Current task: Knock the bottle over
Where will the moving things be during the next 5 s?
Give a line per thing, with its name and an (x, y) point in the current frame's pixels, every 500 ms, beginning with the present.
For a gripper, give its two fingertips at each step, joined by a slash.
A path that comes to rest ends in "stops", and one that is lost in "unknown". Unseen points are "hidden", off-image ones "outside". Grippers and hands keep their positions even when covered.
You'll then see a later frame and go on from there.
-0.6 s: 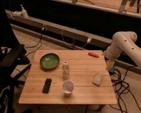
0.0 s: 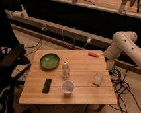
robot's right gripper: (107, 70)/(103, 57) (107, 70)/(103, 57) (107, 70)/(103, 57) (105, 68)/(101, 58) (104, 67)/(101, 59) (104, 66)/(101, 58) (101, 67)/(97, 59) (108, 65)/(106, 62) (104, 66)/(104, 65) (91, 69)/(90, 66) (90, 73)/(86, 65)

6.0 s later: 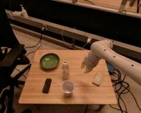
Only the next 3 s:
clear plastic bottle with white cap: (66, 71) (66, 71) (66, 71) (66, 71) (66, 71) (61, 72) (56, 73)
robot's right gripper: (85, 73)/(82, 68) (81, 72)/(80, 71) (77, 73)/(76, 70) (78, 75)/(75, 70) (74, 72)/(72, 67) (72, 70)/(71, 69) (64, 69)/(63, 68)

